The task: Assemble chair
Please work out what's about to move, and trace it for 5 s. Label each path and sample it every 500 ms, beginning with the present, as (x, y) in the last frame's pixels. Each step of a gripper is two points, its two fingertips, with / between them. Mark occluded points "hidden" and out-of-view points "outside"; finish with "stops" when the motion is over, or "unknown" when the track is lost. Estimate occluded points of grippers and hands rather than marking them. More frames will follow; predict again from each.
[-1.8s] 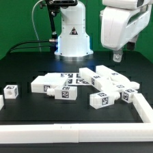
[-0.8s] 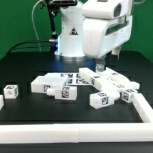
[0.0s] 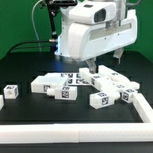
white chair leg: (104, 99) (104, 99) (104, 99) (104, 99) (106, 101) (108, 95) (99, 75) (78, 67) (55, 70) (48, 70) (32, 72)
gripper: (96, 72)/(113, 65) (92, 74)/(118, 71) (91, 78)/(117, 77) (96, 91)/(115, 98) (102, 97)/(115, 102) (105, 94)/(114, 97) (92, 66)/(102, 66) (88, 69)/(98, 69) (52, 70)/(62, 69) (47, 70)/(56, 69) (28, 72)/(37, 71)

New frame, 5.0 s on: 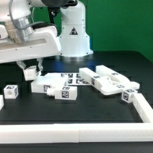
white chair leg: (32, 72) (21, 77) (19, 81) (20, 82) stops
white chair seat: (50, 83) (50, 83) (50, 83) (50, 83) (50, 83) (50, 83) (50, 83) (49, 83) (48, 83) (52, 79) (58, 71)
gripper: (28, 72)/(37, 71) (17, 73)/(26, 71) (15, 81)/(23, 80) (13, 81)/(28, 79) (29, 70)/(48, 68) (36, 72)/(55, 71) (43, 74)/(62, 75) (44, 76)/(62, 77) (48, 76)/(58, 77) (48, 73)/(59, 74) (59, 64)/(69, 64)

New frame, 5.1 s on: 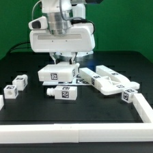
white chair seat: (59, 71) (74, 71) (83, 70) (92, 73) (97, 79) (89, 84) (75, 84) (71, 85) (78, 88) (91, 99) (97, 106)
gripper: (59, 64)/(70, 64) (68, 63)/(80, 62) (67, 64)/(78, 62) (80, 72)/(86, 67) (78, 75)/(80, 69) (76, 83)/(69, 77) (76, 88)/(63, 83) (73, 88)/(58, 84) (88, 93)/(72, 89) (100, 103)/(85, 98) (100, 111)/(82, 105)

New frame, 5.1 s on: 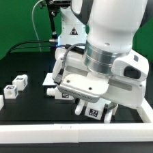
gripper: (101, 111)/(81, 105) (103, 107)/(77, 97) (98, 103)/(71, 92) (99, 102)/(76, 88) (81, 106)/(82, 87) (72, 104)/(84, 88) (54, 110)/(84, 101) (61, 109)/(92, 110) (65, 110)/(96, 112) (63, 96)/(93, 97) (64, 96)/(92, 98)

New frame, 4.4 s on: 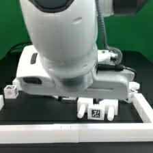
white chair seat: (97, 105) (97, 104) (97, 104) (97, 104) (97, 103) (97, 103) (97, 102) (97, 102) (97, 102) (104, 92) (108, 76)
gripper: (62, 101)/(92, 103) (64, 93)/(92, 95) (67, 107)/(94, 109) (66, 113)/(93, 115) (66, 113)/(93, 116) (66, 107)/(92, 110) (64, 109)/(90, 112) (67, 110)/(89, 113) (76, 111)/(80, 112) (88, 100)/(93, 100) (87, 70)/(92, 70)

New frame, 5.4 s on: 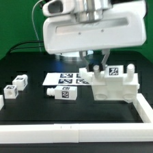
white chair seat: (115, 84) (118, 91) (121, 97) (125, 104) (124, 105) (124, 105) (124, 105) (123, 104) (109, 106) stops
white cube nut: (129, 95) hidden hidden hidden hidden hidden hidden hidden (152, 84) stops
gripper: (93, 71)/(98, 71) (90, 70)/(96, 69) (106, 72)/(111, 71) (106, 76)/(112, 76) (106, 82)/(111, 82) (99, 81)/(120, 79) (92, 87)/(126, 84) (96, 98)/(127, 96) (91, 98)/(120, 96) (92, 99)/(121, 97) (84, 100)/(110, 99)

